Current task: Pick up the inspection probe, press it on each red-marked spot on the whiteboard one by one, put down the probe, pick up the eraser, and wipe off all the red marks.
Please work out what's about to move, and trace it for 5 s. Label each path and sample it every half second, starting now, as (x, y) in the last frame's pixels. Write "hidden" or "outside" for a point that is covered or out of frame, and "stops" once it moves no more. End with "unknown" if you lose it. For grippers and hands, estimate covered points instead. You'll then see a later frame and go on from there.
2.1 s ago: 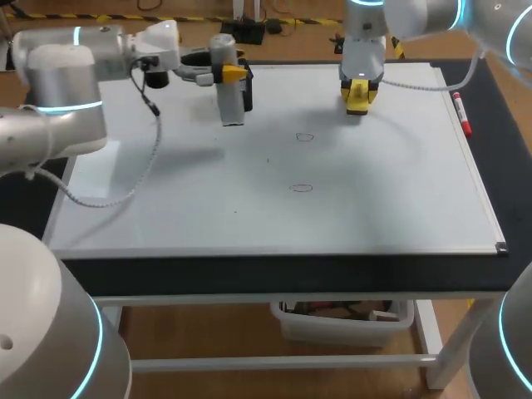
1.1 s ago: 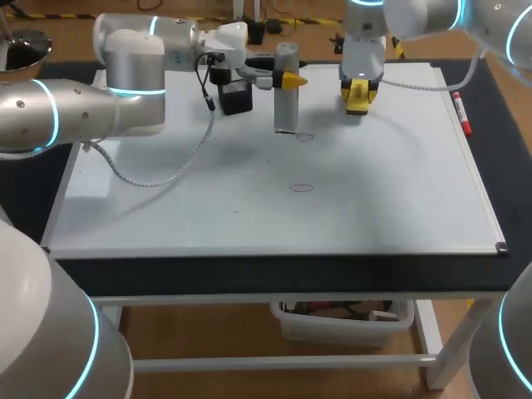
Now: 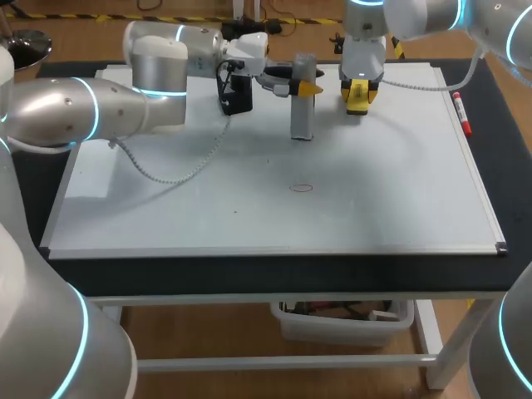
gray inspection probe: (303, 96) (303, 99) (303, 101) (304, 100) (305, 98) (281, 90) (242, 77) (204, 82) (166, 93) (154, 99) (154, 101)
yellow whiteboard eraser: (357, 96) (357, 96) (357, 96) (357, 96) (357, 96) (357, 96) (357, 96) (357, 96) (357, 96) (349, 98) (321, 114)
robot's left gripper: (317, 79) (318, 82) (318, 84) (319, 84) (320, 84) (301, 68) (252, 56) (207, 65) (172, 74) (161, 78) (161, 78)
robot's right gripper: (360, 98) (360, 98) (360, 98) (360, 98) (360, 98) (360, 98) (360, 98) (360, 98) (360, 98) (354, 98) (317, 118)

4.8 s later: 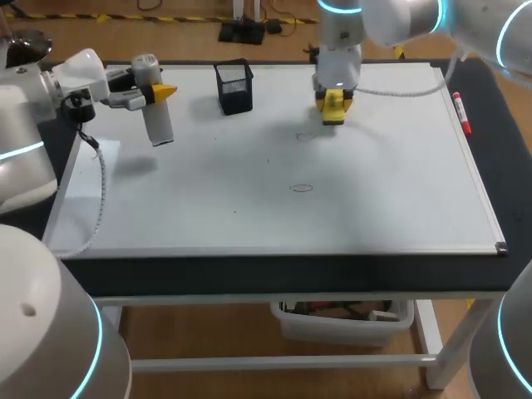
gray inspection probe: (154, 101) (155, 101) (155, 101) (155, 101) (155, 101) (155, 101) (155, 101) (155, 101) (155, 101) (181, 108) (229, 121)
yellow whiteboard eraser: (333, 106) (302, 126) (293, 136) (299, 137) (313, 135) (329, 130) (343, 117) (364, 108) (373, 103) stops
robot's left gripper: (161, 78) (162, 79) (162, 79) (162, 79) (162, 79) (162, 79) (162, 79) (162, 79) (162, 79) (182, 84) (239, 102)
robot's right gripper: (333, 108) (301, 128) (295, 137) (301, 139) (314, 137) (328, 134) (343, 117) (368, 107) (374, 105) stops

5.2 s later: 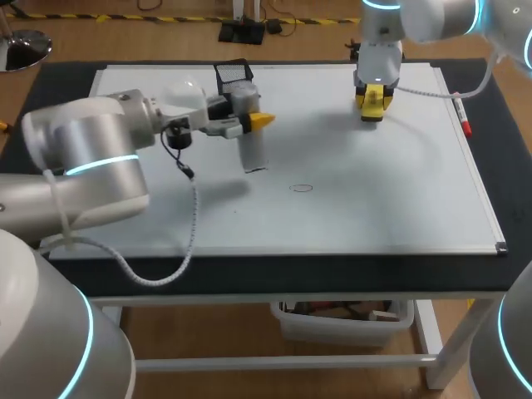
gray inspection probe: (249, 126) (283, 139) (299, 145) (301, 147) (301, 148) (300, 149) (300, 147) (287, 133) (243, 114) (205, 109) (178, 110)
robot's left gripper: (258, 105) (295, 118) (314, 126) (317, 129) (314, 131) (314, 131) (316, 131) (302, 115) (254, 92) (211, 89) (182, 87)

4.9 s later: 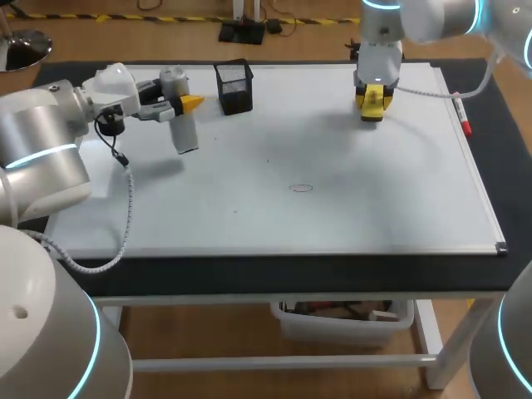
yellow whiteboard eraser: (373, 102) (367, 107) (352, 129) (316, 157) (295, 177) (293, 183) (301, 183) (314, 181) (321, 179) (330, 150) (329, 143)
robot's right gripper: (374, 105) (368, 110) (352, 132) (313, 164) (294, 177) (292, 184) (301, 187) (315, 184) (321, 181) (331, 152) (331, 152)

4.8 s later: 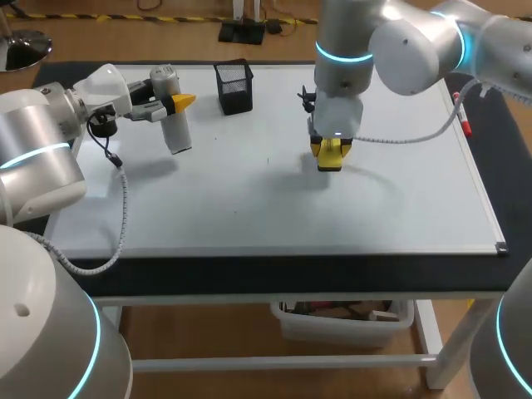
gray inspection probe: (171, 109) (171, 109) (171, 109) (171, 109) (171, 109) (171, 109) (171, 109) (171, 109) (171, 108) (174, 100) (191, 67)
yellow whiteboard eraser: (330, 150) (327, 133) (324, 110) (321, 93) (322, 98) stops
robot's left gripper: (178, 87) (178, 87) (178, 87) (178, 87) (178, 87) (178, 87) (178, 87) (178, 87) (178, 87) (178, 80) (189, 40)
robot's right gripper: (331, 152) (328, 134) (326, 112) (321, 92) (323, 98) (326, 102) (334, 86) (350, 62) (369, 44) (374, 45) (374, 45)

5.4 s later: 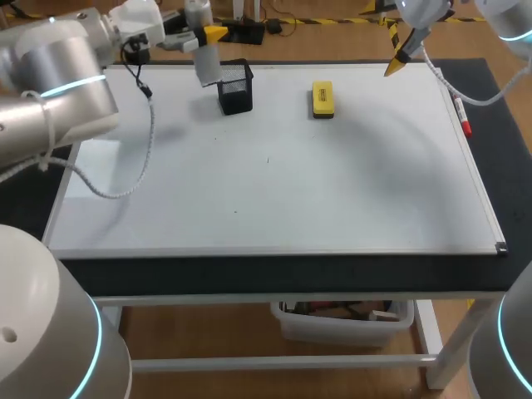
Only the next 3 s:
gray inspection probe: (204, 41) (222, 23) (231, 23) (230, 32) (229, 42) (230, 50) (232, 58)
robot's left gripper: (212, 19) (232, 0) (241, 5) (239, 12) (238, 23) (238, 30) (239, 37)

